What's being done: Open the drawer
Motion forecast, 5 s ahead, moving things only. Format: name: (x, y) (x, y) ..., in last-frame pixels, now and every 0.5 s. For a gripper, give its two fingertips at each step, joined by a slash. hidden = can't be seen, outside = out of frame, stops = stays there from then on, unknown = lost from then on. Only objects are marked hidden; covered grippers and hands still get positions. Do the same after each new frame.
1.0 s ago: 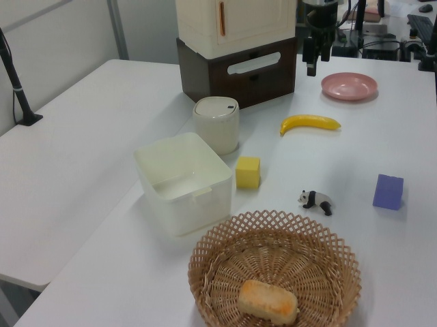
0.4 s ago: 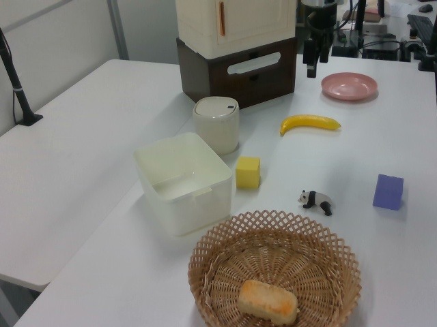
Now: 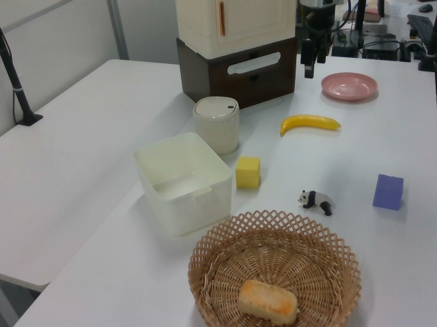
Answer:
gripper: (321, 63)/(309, 77) (321, 64)/(309, 78) (321, 63)/(310, 77) (320, 64)/(310, 78) (320, 68)/(311, 83) (320, 70)/(311, 84) (308, 66)/(304, 81) (289, 48)/(294, 66) (267, 49)/(273, 69) (257, 58)/(262, 74) (253, 65)/(256, 73)

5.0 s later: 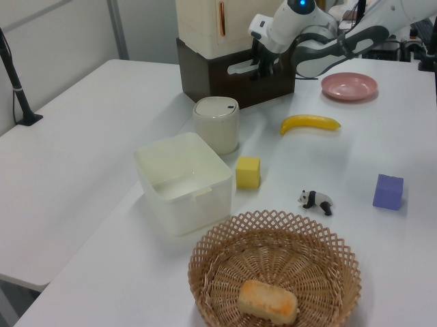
brown drawer with white handle: (253, 65) (253, 65) (253, 65) (253, 65) (253, 65) (253, 65) (257, 69) (262, 75) (264, 78) stops
gripper: (253, 66)/(256, 73) (254, 65)/(257, 71) (262, 61)/(265, 67) (263, 59)/(265, 66) (258, 66)/(260, 71) (258, 66)/(259, 71) (264, 70)/(266, 75) (274, 81)/(276, 85) (277, 87)/(279, 95) (281, 76)/(283, 97) (311, 67)/(301, 82)

